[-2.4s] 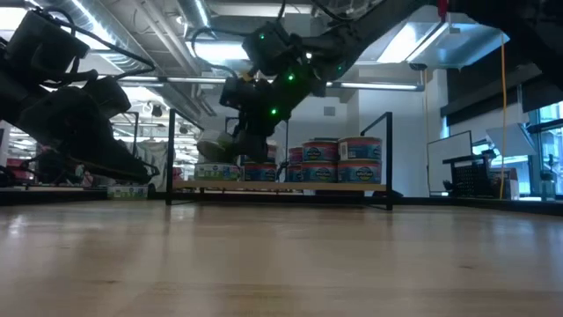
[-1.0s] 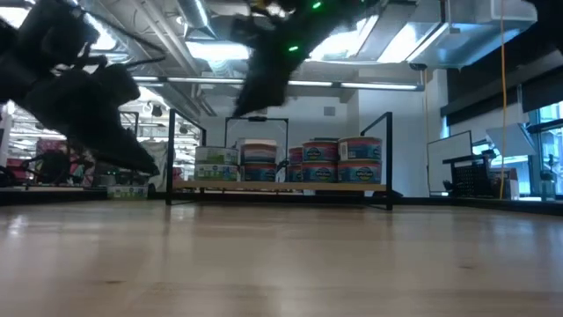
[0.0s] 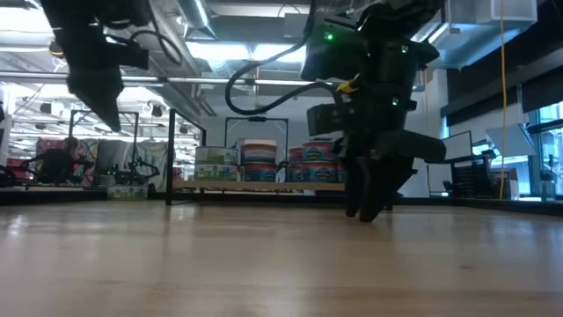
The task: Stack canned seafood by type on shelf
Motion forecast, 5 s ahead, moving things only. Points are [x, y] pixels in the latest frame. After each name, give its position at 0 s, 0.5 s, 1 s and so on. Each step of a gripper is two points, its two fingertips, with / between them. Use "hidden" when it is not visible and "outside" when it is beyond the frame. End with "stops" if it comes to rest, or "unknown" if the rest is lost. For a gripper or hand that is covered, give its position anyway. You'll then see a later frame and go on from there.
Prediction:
green and white tuna can: [216, 156] [216, 156] [216, 156] [217, 156] [219, 156] [222, 156] [224, 156] [227, 156] stops
wooden shelf with black frame: [279, 173] [279, 173] [279, 173] [279, 173] [282, 173] [285, 173] [288, 173] [290, 173] stops
pink and blue seafood can: [320, 151] [320, 151] [320, 151] [321, 151] [323, 151] [325, 151] [328, 151] stops
blue and red seafood can: [319, 172] [319, 172] [319, 172] [320, 172] [323, 172] [325, 172] [328, 172] stops
robot's left gripper: [116, 124]/[117, 130] [108, 154]/[109, 156] [120, 161]/[120, 161] [124, 169]/[124, 170] [134, 170]/[134, 171] [125, 177]/[125, 177] [129, 173]/[129, 173] [128, 174]/[128, 174] [128, 181]/[128, 181] [118, 189]/[118, 189] [129, 187]/[129, 187]
robot's right gripper: [362, 227]/[349, 219] [352, 226]/[340, 218] [356, 227]/[342, 219] [356, 228]/[341, 220] [353, 227]/[339, 220] [353, 227]/[339, 220] [349, 226]/[336, 219] [342, 224]/[330, 217] stops

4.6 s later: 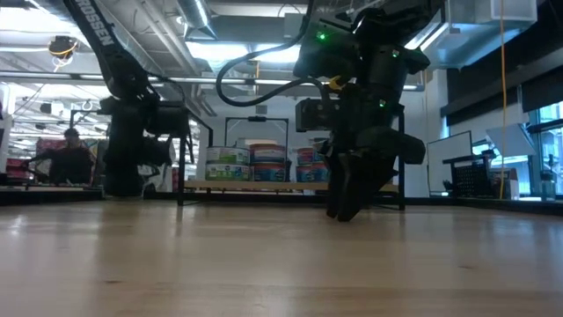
green and white tuna can: [124, 192] [131, 194] [136, 195] [129, 195] [121, 196] [151, 200] [209, 204] [222, 205] [221, 205] [217, 204] [213, 203]
robot's left gripper: [116, 189]/[116, 189] [132, 187]/[132, 187] [139, 181]/[139, 181] [137, 179]/[137, 179] [115, 188]/[115, 188] [150, 187]/[150, 187] [237, 188]/[237, 188] [222, 150]/[222, 150] [220, 186]/[220, 186] [211, 193]/[211, 193] [205, 196]/[205, 196]
robot's right gripper: [343, 224]/[332, 218] [343, 224]/[331, 218] [343, 224]/[331, 218] [341, 223]/[329, 217] [341, 223]/[329, 217] [341, 223]/[329, 217] [363, 205]/[348, 202] [300, 151]/[283, 148] [256, 114]/[246, 117] [248, 195]/[237, 160] [239, 192]/[231, 153]

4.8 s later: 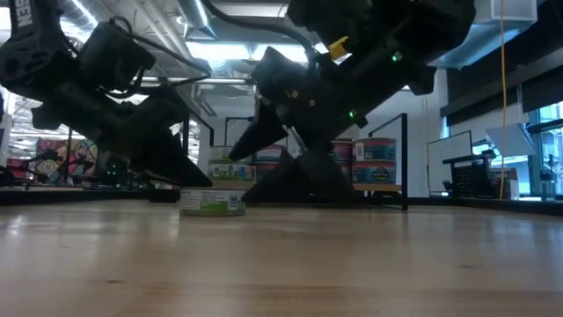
green and white tuna can: [213, 203] [213, 203] [217, 203] [224, 200] [233, 192] [232, 189] [261, 151] [285, 119] [276, 147] [274, 162] [272, 168]
robot's left gripper: [205, 195]/[205, 195] [214, 181]/[214, 181] [220, 180]/[215, 180] [222, 198]/[219, 198] [227, 199]/[227, 191] [227, 198]/[227, 189] [225, 181]/[224, 167] [184, 209]/[186, 205] stops
robot's right gripper: [244, 199]/[233, 158] [240, 193]/[231, 155] [238, 193]/[230, 156] [239, 196]/[230, 161] [253, 210]/[241, 172] [243, 206]/[235, 176] [267, 191]/[260, 173] [291, 118]/[290, 105] [277, 148]/[280, 138] [276, 165]/[280, 155] [271, 176]/[277, 160]

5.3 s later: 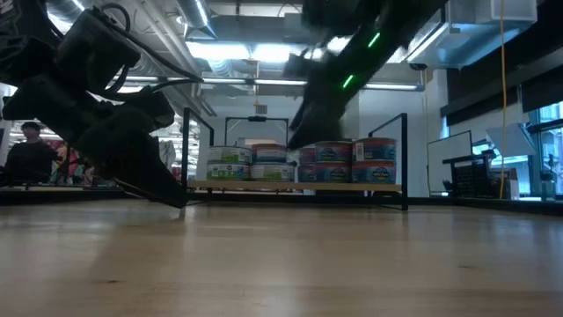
green Bumble Bee tuna can: hidden hidden hidden hidden hidden hidden [357, 212] [342, 210] [326, 209] [320, 209] [320, 209]
robot's left gripper: [185, 204]/[187, 200] [218, 161]/[217, 152] [246, 119]/[243, 109] [234, 116]/[227, 100] [220, 182]/[212, 171] [226, 197]/[220, 189] [232, 196]/[228, 189] [248, 171]/[244, 159] [293, 136]/[294, 131] [312, 118]/[315, 115] [308, 128]/[303, 136]
robot's right gripper: [287, 150]/[290, 132] [543, 41]/[496, 76] outside outside outside [452, 224]/[451, 223] [318, 205]/[318, 205] [338, 101]/[338, 101] [414, 120]/[413, 120] [392, 108]/[384, 117] [394, 76]/[372, 115]

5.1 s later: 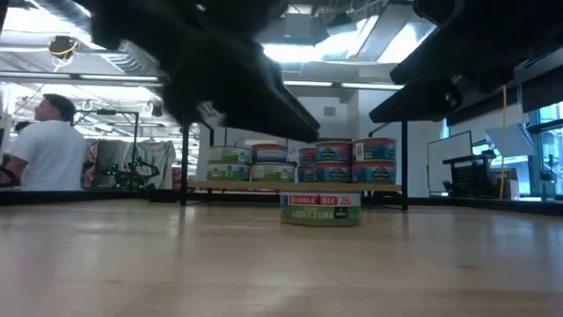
green Bumble Bee tuna can: [320, 209] [323, 209] [329, 208] [341, 195] [342, 195] [342, 172] [337, 129] [308, 137] [278, 144] [274, 147] [274, 150]
robot's left gripper: [315, 124]/[312, 133] [327, 168]/[327, 169] [330, 196]/[329, 196] [337, 207]/[336, 201] [337, 205]/[336, 198] [339, 190]/[339, 181] [280, 130]/[281, 124] [203, 89]/[199, 82] [194, 102]/[189, 96] stops
robot's right gripper: [393, 78]/[372, 116] [389, 95]/[371, 120] [383, 186]/[362, 165] [363, 202]/[344, 160] [363, 227]/[343, 180] [354, 209]/[346, 188] [348, 105]/[344, 96] [290, 97]/[294, 92] [276, 146]/[279, 138] [276, 158]/[281, 145] [275, 161]/[283, 146]

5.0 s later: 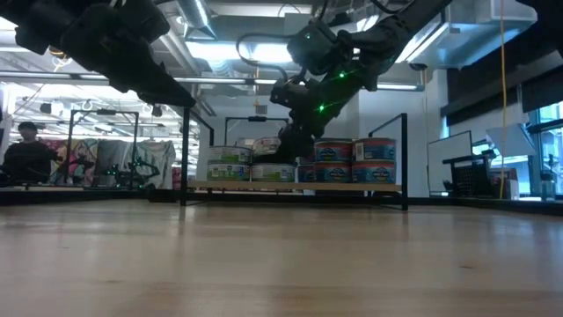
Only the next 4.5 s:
pink and blue seafood can: [333, 151] [333, 151] [333, 151] [333, 151] [332, 151] [327, 150] stops
blue and red seafood can: [333, 173] [333, 173] [333, 173] [333, 173] [332, 173] [326, 172] stops
robot's left gripper: [194, 102]/[188, 97] [194, 102]/[189, 96] [194, 102]/[188, 96] [194, 102]/[188, 96] [194, 102]/[188, 97] [194, 102]/[188, 97] [194, 102]/[188, 97] [202, 81]/[196, 76] [193, 76]/[191, 75] [163, 77]/[162, 77]
robot's right gripper: [275, 160]/[283, 146] [276, 157]/[287, 146] [277, 141]/[288, 131] [330, 137]/[335, 133] [332, 146]/[333, 145] [319, 149]/[321, 148] [318, 147]/[319, 146] [320, 95]/[320, 95] [332, 91]/[332, 93] [371, 84]/[370, 87]

